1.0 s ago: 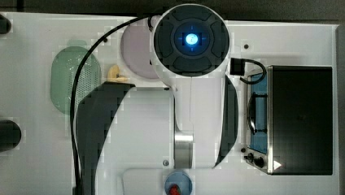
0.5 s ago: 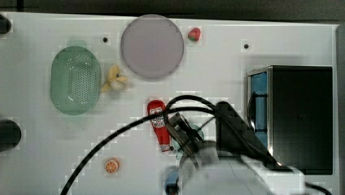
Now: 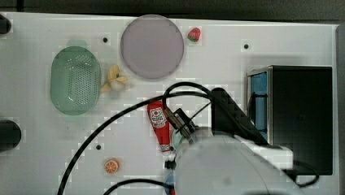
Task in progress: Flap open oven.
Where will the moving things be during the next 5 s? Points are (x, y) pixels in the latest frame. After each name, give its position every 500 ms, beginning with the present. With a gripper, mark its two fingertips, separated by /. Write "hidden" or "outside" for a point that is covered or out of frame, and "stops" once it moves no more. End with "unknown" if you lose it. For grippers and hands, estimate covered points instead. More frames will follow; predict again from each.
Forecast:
blue oven door: (259, 112) (259, 112) (259, 112) (259, 112) (259, 112) (259, 112) (259, 112) (259, 112) (259, 112) (244, 112) (233, 111)
gripper: (202, 143)/(189, 127) (201, 144)/(190, 134) (232, 138)/(221, 133) (265, 129)/(255, 125) (268, 121)/(258, 119) (273, 120)/(264, 118) (268, 118)/(260, 116) (270, 118)/(261, 118) (254, 114)/(246, 114) (239, 111)/(231, 111) (213, 114)/(207, 115)

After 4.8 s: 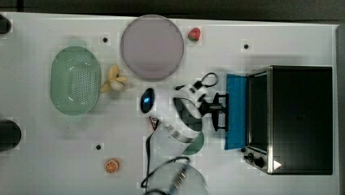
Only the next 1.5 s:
blue oven door: (235, 112) (231, 111) stops
gripper: (223, 110)/(216, 111) (209, 116)/(204, 117) (210, 113)/(204, 113) (196, 107)/(190, 102)

